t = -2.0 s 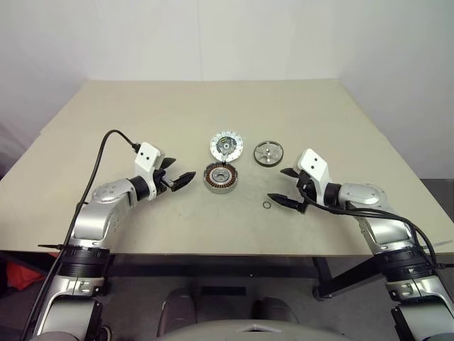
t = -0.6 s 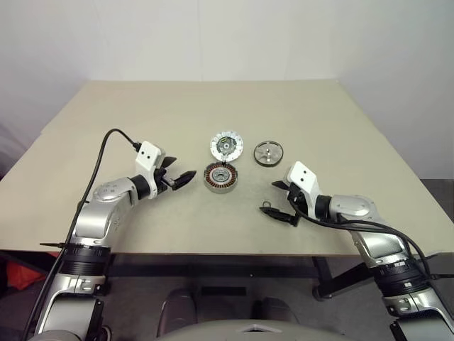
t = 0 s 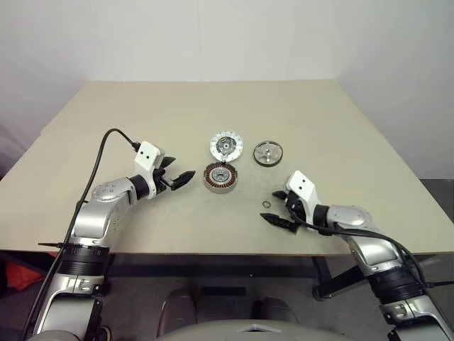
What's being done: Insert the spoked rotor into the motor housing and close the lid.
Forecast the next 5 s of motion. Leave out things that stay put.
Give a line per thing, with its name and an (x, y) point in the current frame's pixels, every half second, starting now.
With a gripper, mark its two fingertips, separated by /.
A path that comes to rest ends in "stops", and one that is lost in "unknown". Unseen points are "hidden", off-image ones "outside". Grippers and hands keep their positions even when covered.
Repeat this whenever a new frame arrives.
small metal ring: (267, 205) (267, 205) (271, 199) (282, 185) (285, 183) (284, 183) hidden (282, 182) (279, 181) (275, 179) (280, 181)
left gripper: (176, 158)/(196, 171) (176, 156)/(196, 169) (176, 156)/(195, 169) (175, 156)/(195, 169) (175, 156)/(195, 169) (177, 156)/(197, 170) (175, 159)/(194, 174) (169, 163)/(188, 177) stops
right gripper: (272, 193)/(260, 214) (270, 199)/(263, 209) (273, 197)/(269, 203) (285, 182)/(280, 188) (289, 178)/(281, 187) (265, 174)/(258, 192) (229, 172)/(230, 195) (220, 175)/(222, 196) (215, 177)/(220, 193) (213, 179)/(216, 191) (226, 180)/(230, 193)

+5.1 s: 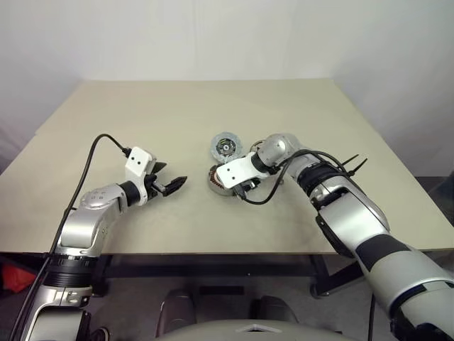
small metal ring: (281, 181) hidden hidden hidden (284, 183) (284, 183) (284, 183) (283, 182) (282, 182) (281, 181) (268, 180)
motor housing with copper coils: (225, 180) (237, 183) (246, 184) (250, 188) stops
round metal lid with circuit board: (226, 147) (232, 153) (232, 158) (227, 160) stops
left gripper: (167, 163)/(187, 176) (169, 161)/(189, 175) (169, 161)/(189, 174) (170, 161)/(190, 174) (172, 160)/(192, 173) (176, 160)/(196, 173) (182, 162)/(200, 175) (185, 166)/(203, 180) (187, 171)/(204, 186) (189, 177)/(205, 191) (189, 177)/(206, 192)
right gripper: (230, 180)/(233, 193) (243, 180)/(250, 200) (249, 177)/(262, 206) (248, 176)/(260, 206) (277, 163)/(272, 186) (297, 163)/(280, 178) (295, 171)/(278, 185) (292, 175)/(277, 187) (288, 177)/(277, 186) (283, 179)/(277, 184) (271, 177)/(266, 183)

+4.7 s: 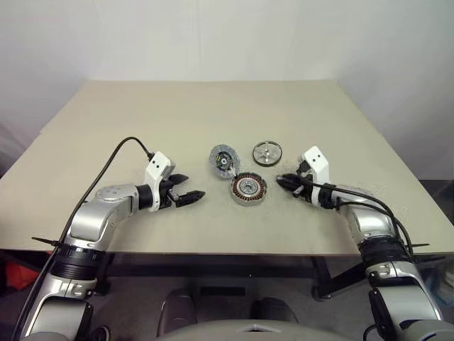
small metal ring: (279, 178) (261, 181) (247, 185) (248, 187) stops
round metal lid with circuit board: (224, 161) (224, 161) (224, 161) (224, 161) (221, 168) stops
right gripper: (282, 175)/(277, 181) (263, 179)/(258, 184) (249, 182)/(244, 188) (251, 184)/(246, 189) (254, 179)/(246, 192) (253, 181)/(246, 191) (252, 184)/(246, 190) (251, 186)/(248, 189) (275, 141)/(272, 145) (279, 148)/(278, 151) (275, 154)/(274, 157)

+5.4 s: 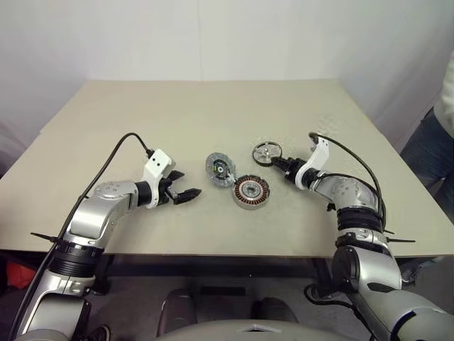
spoked rotor: (267, 153) (267, 152) (266, 149) (258, 159) (252, 186) (250, 188) (251, 187) (250, 185) (249, 183) (247, 179) (248, 177)
right gripper: (272, 158)/(271, 161) (276, 152)/(274, 155) (277, 151)/(275, 153) (270, 158)/(268, 161) (261, 180)/(260, 183) (260, 180)/(258, 183) (260, 180)/(259, 183) (259, 179)/(257, 182) (257, 177)/(255, 180) (255, 174)/(254, 176) (256, 172)/(255, 175)

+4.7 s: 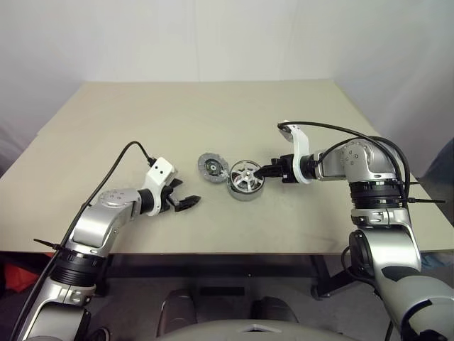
left gripper: (183, 182)/(201, 198) (182, 183)/(201, 199) (182, 185)/(200, 200) (181, 186)/(199, 201) (180, 187)/(199, 201) (181, 185)/(199, 199) (181, 181)/(199, 196) (180, 179)/(198, 194) (181, 177)/(199, 192) (183, 174)/(202, 189) (185, 172)/(204, 186)
right gripper: (255, 172)/(253, 175) (258, 172)/(256, 175) (261, 172)/(259, 175) (259, 174)/(258, 178) (258, 174)/(257, 177) (255, 165)/(257, 169) (246, 167)/(254, 175) (239, 165)/(254, 178) (242, 170)/(258, 186) (248, 178)/(264, 195) (253, 183)/(268, 202)

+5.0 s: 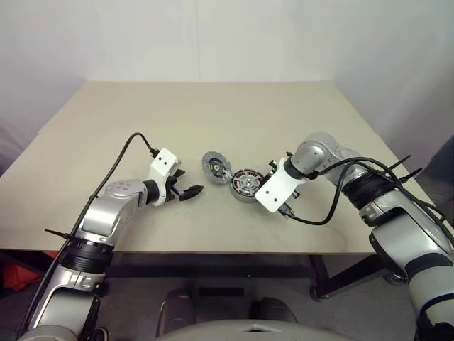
motor housing with copper coils: (248, 186) (246, 186) (245, 181) (247, 171) (250, 161) (240, 169) (229, 171) (224, 172) stops
round metal lid with circuit board: (216, 168) (217, 167) (227, 164) (252, 158) (277, 153) (271, 162) (263, 161) (258, 157) (262, 156) (261, 156) (257, 156)
spoked rotor: (248, 183) (247, 183) (247, 178) (250, 169) (253, 161) (244, 167) (230, 168) (224, 169) stops
left gripper: (185, 172)/(204, 186) (185, 172)/(204, 186) (185, 173)/(204, 187) (183, 177)/(203, 190) (181, 180)/(201, 193) (178, 182)/(199, 194) (177, 182)/(199, 194) (177, 182)/(199, 194) (180, 171)/(200, 184) (180, 167)/(200, 181) (180, 166)/(200, 180)
right gripper: (253, 183)/(268, 202) (252, 180)/(262, 200) (248, 174)/(257, 191) (242, 163)/(254, 173) (237, 153)/(250, 156) (227, 157)/(242, 161) (217, 157)/(232, 160) (200, 145)/(216, 153) (253, 121)/(269, 135) (268, 125)/(277, 140) (268, 137)/(270, 152)

